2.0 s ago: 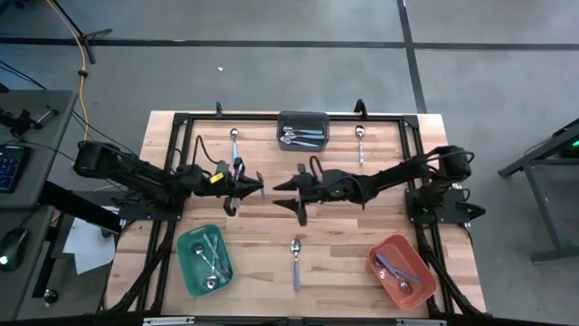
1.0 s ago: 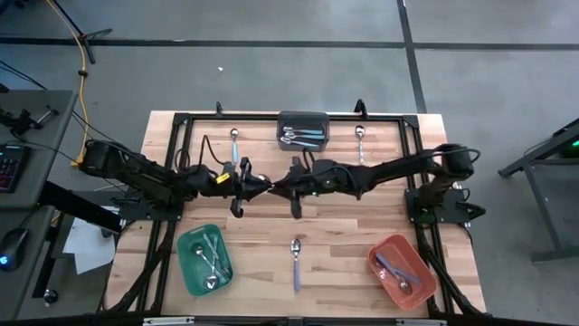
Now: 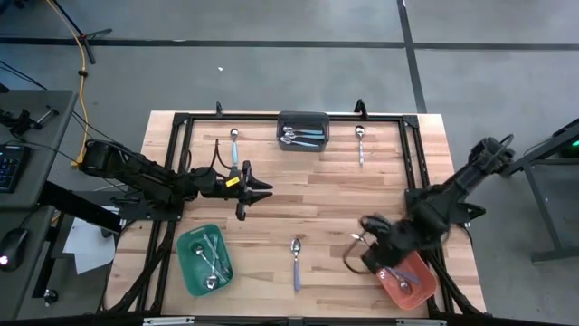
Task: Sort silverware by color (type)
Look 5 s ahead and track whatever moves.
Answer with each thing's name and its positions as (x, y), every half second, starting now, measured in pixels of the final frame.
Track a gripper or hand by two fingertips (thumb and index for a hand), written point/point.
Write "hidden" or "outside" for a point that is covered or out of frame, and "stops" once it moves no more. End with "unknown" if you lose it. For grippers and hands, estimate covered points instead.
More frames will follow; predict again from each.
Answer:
purple-handled spoon: (365, 244) hidden hidden hidden (403, 262) stops
blue-handled spoon: (234, 146) (234, 146) (234, 146) (234, 146) (234, 146) (234, 146) (234, 146) (234, 146) (239, 147) (255, 142) (283, 130)
robot's left gripper: (273, 188)/(273, 194) (273, 189)/(273, 194) (273, 189)/(273, 194) (273, 190)/(273, 196) (273, 190)/(273, 195) (260, 167)/(263, 171) (228, 142)/(238, 145) (231, 150)/(240, 153) (239, 155)/(240, 156) (249, 151)/(250, 151) (278, 129)/(278, 130)
robot's right gripper: (370, 255)/(371, 254) (399, 268)/(400, 267) (396, 267)/(397, 267) (397, 260)/(402, 254) (336, 223)/(336, 223) (319, 180)/(319, 180) (319, 174)/(319, 174) stops

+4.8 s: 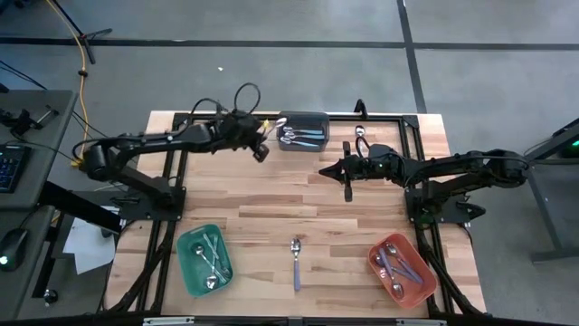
blue-handled spoon: (271, 131) (302, 128) (302, 132) stops
silver spoon: (360, 145) (360, 145) (360, 145) (360, 145) (360, 145) (360, 145) (361, 145) (360, 151) (345, 165) (312, 182) (297, 190)
robot's left gripper: (263, 136)/(264, 137) (294, 130)/(295, 132) (295, 136)/(295, 137) (296, 132)/(297, 135) (288, 146)/(288, 146) (271, 172)/(272, 172) (264, 180)/(264, 180) (262, 180)/(262, 181) (261, 178)/(262, 178) (265, 190)/(265, 191) (284, 186)/(282, 196)
robot's right gripper: (319, 172)/(319, 172) (319, 172)/(319, 172) (319, 172)/(319, 172) (319, 170)/(319, 170) (347, 146)/(349, 144) (359, 143)/(365, 142) (359, 144)/(364, 143) (360, 151)/(360, 151) (355, 167)/(355, 167) (314, 185)/(314, 185) (291, 195)/(291, 195)

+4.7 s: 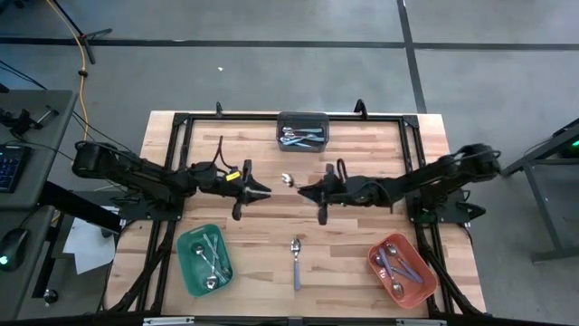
silver spoon: (299, 188) (296, 191) (292, 193) hidden hidden hidden hidden hidden hidden hidden (204, 261)
robot's left gripper: (271, 191)/(270, 195) (291, 185)/(290, 196) (295, 191)/(295, 193) (287, 198)/(287, 199) (243, 224)/(243, 224) (209, 249)/(209, 249) (208, 261)/(207, 261) (210, 266)/(210, 266) (211, 264)/(210, 266) (219, 261)/(219, 261) (247, 259)/(247, 259)
robot's right gripper: (299, 191)/(299, 191) (291, 195)/(291, 195) (291, 195)/(291, 195) (293, 191)/(294, 186) (305, 180)/(306, 179) (306, 177)/(306, 177) (306, 178)/(306, 178) (307, 179)/(307, 178) (307, 180)/(307, 180) (309, 195)/(310, 191) (304, 236)/(305, 227)

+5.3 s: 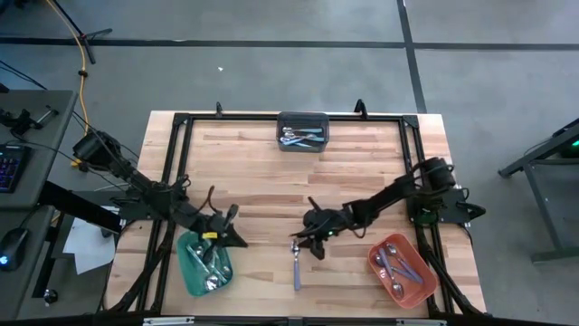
purple-handled spoon: (296, 264) (296, 271) (301, 276) (341, 273) (381, 270) (396, 271) stops
robot's left gripper: (247, 247)/(247, 247) (247, 244)/(247, 244) (248, 243)/(248, 243) (248, 242)/(248, 242) (249, 241)/(249, 241) (250, 237)/(250, 237) (257, 225)/(257, 225) (261, 203)/(261, 203) (262, 188)/(262, 188) (261, 179)/(261, 179) (256, 172)/(256, 172)
robot's right gripper: (298, 246)/(298, 237) (296, 251)/(295, 247) (297, 251)/(297, 251) (329, 244)/(329, 244) (397, 240)/(397, 240) (398, 244)/(398, 244) (391, 243)/(391, 243) (341, 210)/(341, 210) (310, 182)/(310, 182) (323, 180)/(323, 180) (347, 171)/(347, 171)

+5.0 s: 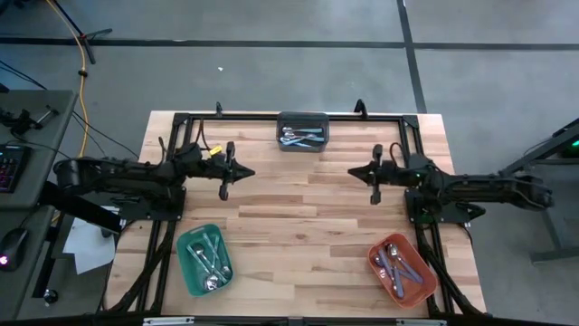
robot's left gripper: (256, 172)/(256, 172) (245, 172)/(245, 172) (240, 171)/(240, 171) (230, 165)/(230, 165) (227, 163)/(227, 163) stops
robot's right gripper: (347, 171)/(347, 171) (356, 165)/(356, 165) (359, 163)/(359, 163) (367, 161)/(367, 161) (367, 161)/(367, 161) (370, 154)/(370, 154) stops

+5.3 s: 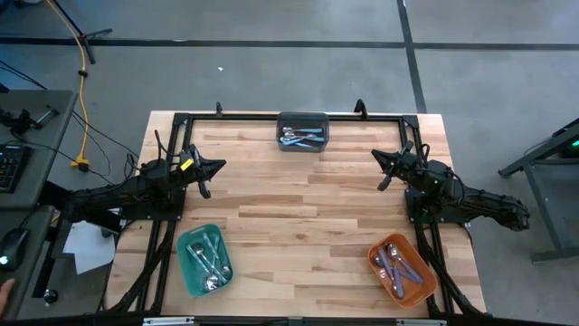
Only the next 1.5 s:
human hand: (13, 280)/(2, 283) (19, 266)/(10, 255) (24, 254)/(17, 232) (24, 254)/(18, 233)

